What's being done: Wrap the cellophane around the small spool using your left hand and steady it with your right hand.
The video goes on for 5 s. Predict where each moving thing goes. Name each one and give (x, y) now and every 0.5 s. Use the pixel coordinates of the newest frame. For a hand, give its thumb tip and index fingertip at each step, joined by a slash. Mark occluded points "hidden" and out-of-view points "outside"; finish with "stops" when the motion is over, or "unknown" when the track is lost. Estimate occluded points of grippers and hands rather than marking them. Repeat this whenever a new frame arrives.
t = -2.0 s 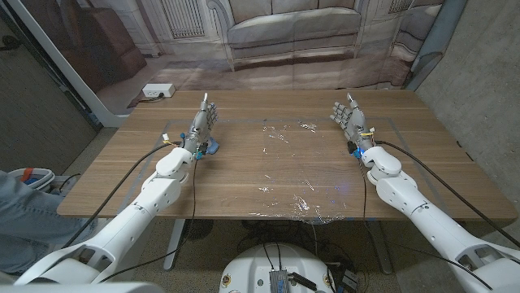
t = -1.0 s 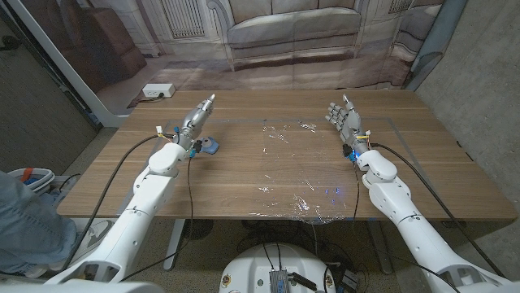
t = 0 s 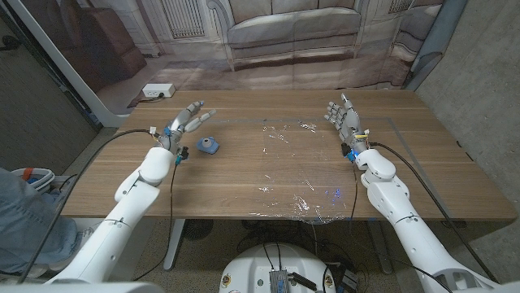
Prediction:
left hand: (215, 112)/(203, 102) (210, 121)/(199, 108) (211, 128)/(200, 111) (212, 135)/(204, 115) (212, 141)/(206, 119) (211, 147)/(207, 124) (211, 152)/(209, 128) (211, 152)/(210, 131) (212, 153)/(212, 134) (212, 154)/(214, 137) (216, 154)/(217, 138)
right hand: (342, 94)/(330, 103) (340, 92)/(328, 101) (339, 93)/(326, 102) (337, 93)/(324, 103) (336, 95)/(323, 104) (335, 97)/(323, 106) (335, 98)/(323, 108) (335, 100)/(322, 109) stops

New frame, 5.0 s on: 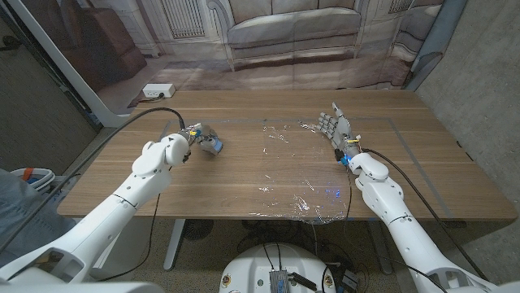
small blue spool: (212, 145) (211, 143) (214, 136) (224, 130) (236, 129) (254, 132) (269, 138) (283, 147) (297, 158) (300, 164) (298, 170)
left hand: (216, 154)/(217, 138) (216, 152)/(217, 135) (217, 146)/(219, 128) (225, 138)/(229, 122) (235, 138)/(242, 120) (252, 143)/(260, 122) (267, 151)/(275, 129) (280, 160)/(291, 138) (292, 171)/(306, 149) (294, 177)/(309, 154) (291, 184)/(307, 160)
right hand: (333, 103)/(322, 113) (335, 103)/(323, 113) (338, 103)/(325, 113) (341, 103)/(328, 112) (344, 103)/(331, 113) (350, 104)/(336, 113) (355, 104)/(340, 113) (361, 101)/(345, 109) (370, 95)/(353, 103) (375, 92)/(356, 99) (376, 89)/(357, 96)

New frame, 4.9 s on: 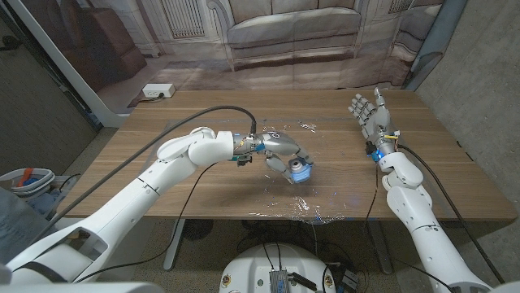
small blue spool: (299, 169) (292, 174) (288, 179) (290, 182) (292, 185) (290, 188) stops
left hand: (292, 183)/(308, 159) (285, 188)/(301, 164) (282, 191)/(297, 169) (284, 194)/(299, 172) (286, 196)/(301, 176) (285, 198)/(299, 179) (284, 196)/(300, 178) (284, 184)/(299, 164) (284, 165)/(293, 144) (284, 146)/(287, 126) (278, 131)/(279, 115)
right hand: (376, 89)/(357, 95) (374, 90)/(355, 97) (374, 93)/(356, 100) (379, 97)/(359, 103) (383, 101)/(362, 106) (383, 103)/(362, 108) (383, 104)/(363, 109) (381, 105)/(362, 110) (378, 109)/(360, 111) (375, 116)/(359, 113) (364, 127)/(357, 120)

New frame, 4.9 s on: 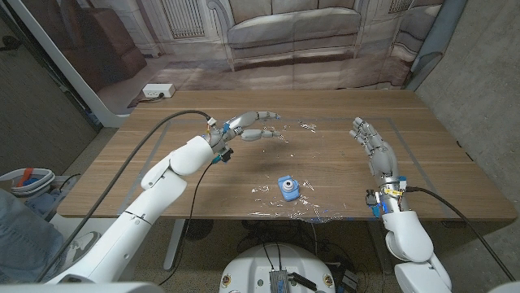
left hand: (279, 133)/(281, 117) (274, 122)/(272, 107) (271, 111)/(268, 97) (268, 109)/(266, 96) (266, 107)/(263, 94) (266, 107)/(262, 94) (266, 105)/(263, 93) (266, 102)/(263, 91) (266, 103)/(263, 93) (266, 104)/(263, 94) (269, 111)/(266, 100)
right hand: (366, 124)/(357, 118) (356, 140)/(359, 126) (352, 166)/(355, 144) (340, 186)/(345, 159) (328, 205)/(336, 174) (319, 221)/(327, 187) (321, 231)/(323, 197) (323, 230)/(321, 205) (323, 223)/(321, 210) (323, 215)/(321, 212) (321, 201)/(320, 200)

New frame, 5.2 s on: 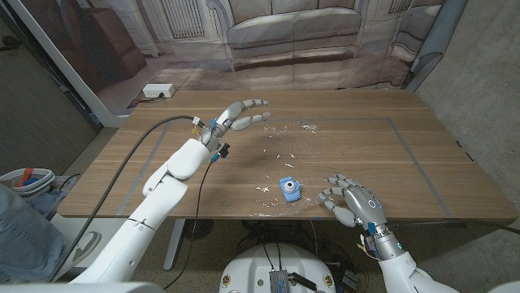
small blue spool: (290, 189) (290, 189) (291, 188) (292, 187) (292, 186) (292, 186) (293, 185) (293, 183) (293, 182) stops
left hand: (271, 114)/(268, 103) (273, 141)/(266, 118) (266, 160)/(262, 135) (260, 179)/(259, 152) (253, 198)/(255, 168) (258, 187)/(259, 162) (257, 180)/(259, 157) (257, 176)/(259, 154) (257, 173)/(260, 151) (255, 170)/(258, 148) (254, 168)/(257, 147)
right hand: (320, 195)/(319, 195) (318, 187)/(318, 186) (317, 180)/(317, 179) (315, 174)/(316, 172) (314, 167)/(314, 165) (313, 165)/(314, 162) (312, 161)/(313, 159) (308, 159)/(308, 156) (300, 157)/(300, 155) (292, 156)/(292, 154) (291, 157)/(294, 151)

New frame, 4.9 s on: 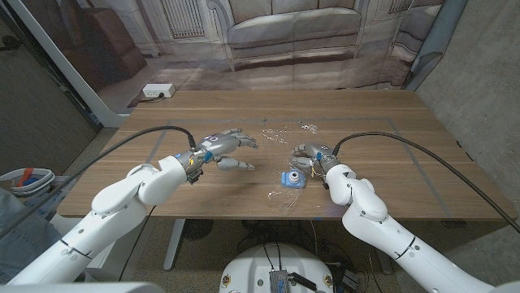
left hand: (254, 168)/(258, 146) (251, 171)/(254, 148) (251, 174)/(254, 150) (255, 175)/(257, 152) (254, 175)/(256, 152) (252, 183)/(254, 156) (263, 186)/(265, 160) (275, 188)/(278, 163) (283, 191)/(290, 169) (283, 193)/(292, 173) (283, 197)/(291, 178)
right hand: (291, 160)/(292, 154) (293, 148)/(298, 138) (294, 140)/(301, 128) (290, 150)/(297, 136) (283, 151)/(293, 136) (284, 139)/(296, 125) (295, 131)/(304, 120) (304, 126)/(311, 119) (310, 123)/(315, 120) stops

